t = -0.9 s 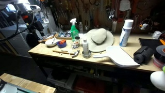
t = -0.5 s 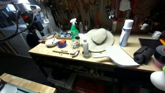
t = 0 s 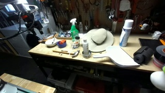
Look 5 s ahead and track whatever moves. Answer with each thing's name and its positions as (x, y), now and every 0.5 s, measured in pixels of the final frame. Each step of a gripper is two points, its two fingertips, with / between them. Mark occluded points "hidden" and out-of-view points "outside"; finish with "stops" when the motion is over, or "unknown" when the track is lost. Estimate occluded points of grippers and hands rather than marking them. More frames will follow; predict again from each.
gripper: (43, 34)/(36, 35) (45, 29)/(39, 31) (46, 28)/(40, 31) (51, 32)/(43, 32) (53, 34)/(46, 34) (55, 33)/(48, 32) (60, 31)/(54, 30) (60, 33)/(54, 32) (60, 33)/(55, 32) (60, 32)/(56, 32) (60, 33)/(59, 33)

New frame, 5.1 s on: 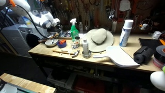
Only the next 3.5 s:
gripper: (60, 33)/(59, 33) (59, 30)/(59, 30) (59, 27)/(58, 27) (62, 29)/(61, 29) (58, 33)/(57, 33) (59, 35)/(58, 35) (61, 36)/(60, 36) (62, 36)/(60, 36)

